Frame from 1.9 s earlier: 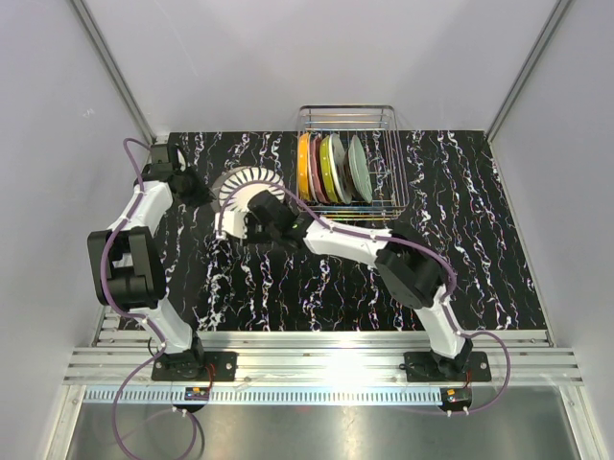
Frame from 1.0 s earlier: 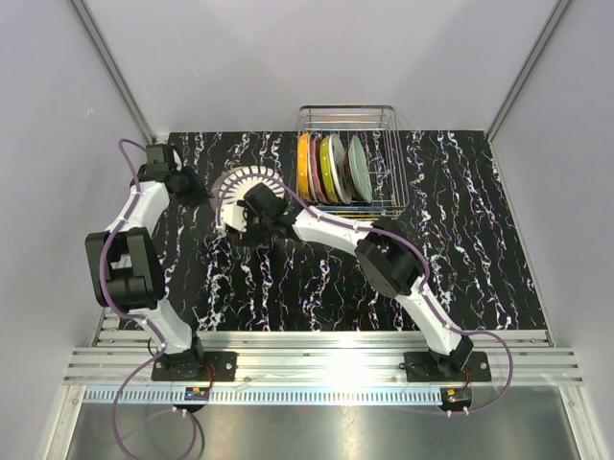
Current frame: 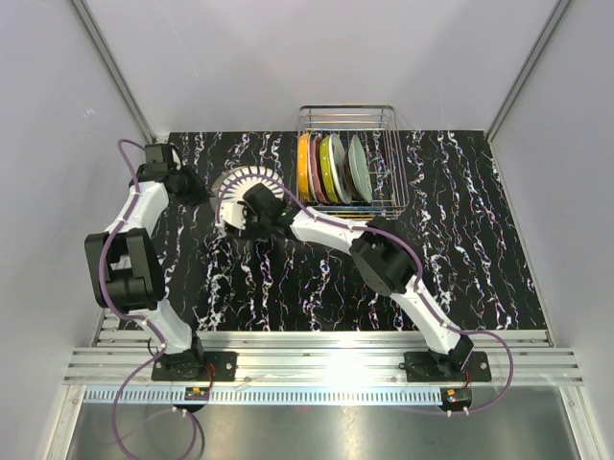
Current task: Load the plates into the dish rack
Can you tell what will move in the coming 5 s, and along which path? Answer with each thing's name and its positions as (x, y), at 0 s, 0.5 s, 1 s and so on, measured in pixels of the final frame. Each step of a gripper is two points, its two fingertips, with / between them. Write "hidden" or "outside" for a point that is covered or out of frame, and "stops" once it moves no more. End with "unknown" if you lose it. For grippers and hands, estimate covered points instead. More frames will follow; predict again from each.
white plate with dark stripes: (252, 191) (254, 195) (256, 197) (257, 197) (257, 197) (256, 203) (256, 203) (253, 197) stops
robot's left gripper: (208, 198)/(213, 194) (209, 197)/(214, 194) (209, 198)/(216, 192) (214, 201)/(223, 193) (215, 205)/(225, 197) (220, 206)/(226, 200) (222, 200)/(223, 198) (221, 201)/(222, 199) (220, 201)/(222, 199) (219, 202)/(223, 197) (198, 206)/(217, 184)
robot's right gripper: (253, 234)/(254, 219) (253, 228)/(253, 225) (250, 228)/(250, 228) (246, 227)/(246, 227) (242, 223)/(242, 223) (235, 219)/(235, 219) (235, 218)/(237, 212) (230, 219)/(235, 201) (235, 224)/(240, 207) (239, 212)/(240, 207) (241, 213)/(241, 210)

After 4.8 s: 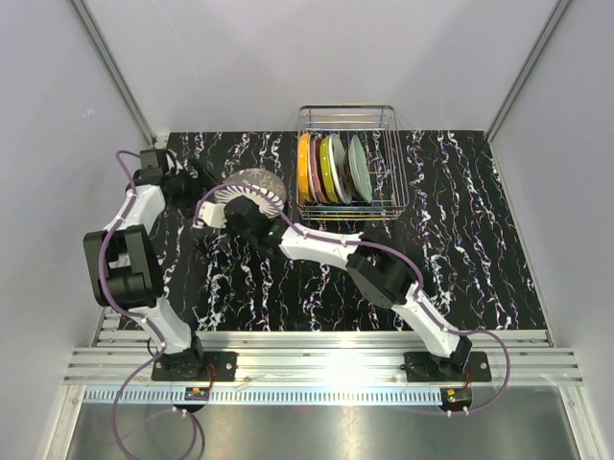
white plate with dark stripes: (248, 202) (250, 181) (275, 158) (383, 136) (385, 158) (380, 160) (377, 156) (373, 164) (371, 168) stops
robot's left gripper: (206, 208)/(224, 187) (190, 204)/(209, 183) (187, 201)/(207, 180) (192, 200)/(217, 183) (193, 201)/(218, 184) stops
robot's right gripper: (239, 211)/(240, 207) (241, 213)/(242, 210) (273, 174)/(277, 171) (388, 139)/(391, 139) (379, 152)/(382, 152) (372, 153)/(375, 152) (370, 147)/(373, 147) (365, 156)/(368, 155) (366, 163)/(369, 162) (361, 150)/(369, 149) (366, 121)/(377, 118)

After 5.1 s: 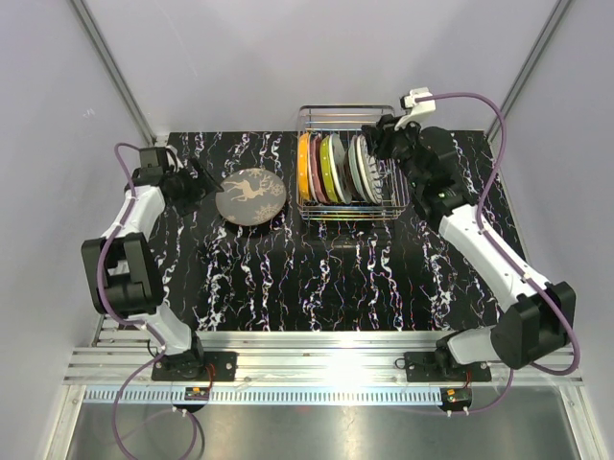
robot's left gripper: (200, 206)/(222, 189) (212, 215)/(228, 201) (220, 220)/(232, 212) (215, 222)/(236, 209) (205, 199)/(227, 186) (206, 192)/(228, 180) (208, 190)/(231, 178) (208, 189)/(231, 178) (205, 187)/(233, 178) (208, 195)/(239, 189) (208, 192)/(239, 186)
robot's right gripper: (364, 126)/(376, 123) (366, 157)/(373, 155) (368, 161)/(373, 159) (375, 189)/(396, 187) (443, 204)/(463, 214) (440, 208)/(461, 216) (430, 211)/(459, 219) stops

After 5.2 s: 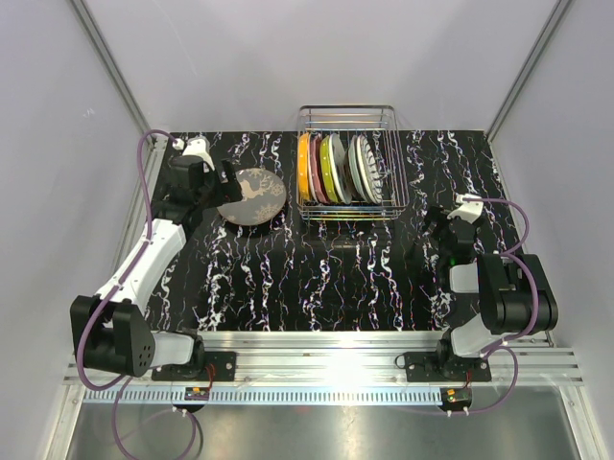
robot's left gripper: (207, 192)/(239, 186) (207, 192)/(239, 186) (209, 193)/(240, 187) (199, 193)/(230, 184) (187, 190)/(218, 178) (191, 191)/(221, 179) (197, 196)/(226, 184) (209, 208)/(236, 195) (217, 218)/(240, 206) (222, 224)/(242, 211) (226, 225)/(240, 214)
robot's right gripper: (430, 211)/(459, 218) (430, 211)/(459, 218) (430, 211)/(459, 218) (430, 211)/(459, 218) (430, 211)/(459, 218) (430, 211)/(459, 218) (435, 209)/(464, 218) (442, 173)/(468, 181) (408, 178)/(426, 180) (386, 187)/(401, 186) (378, 190)/(392, 187)

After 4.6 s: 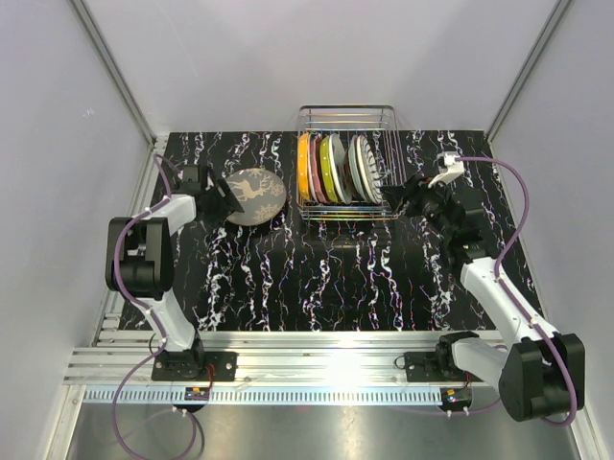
robot's left gripper: (223, 224)/(242, 210) (228, 224)/(239, 215) (231, 223)/(237, 217) (228, 224)/(233, 219) (225, 221)/(229, 217) (225, 221)/(229, 218) (225, 220)/(228, 217) stops
robot's right gripper: (382, 188)/(397, 186) (376, 191)/(390, 188) (361, 199)/(375, 192) (316, 190)/(328, 180) (275, 170)/(286, 157) (266, 176)/(276, 161) (265, 175)/(275, 159) (262, 179)/(271, 162) (260, 182)/(269, 163) stops

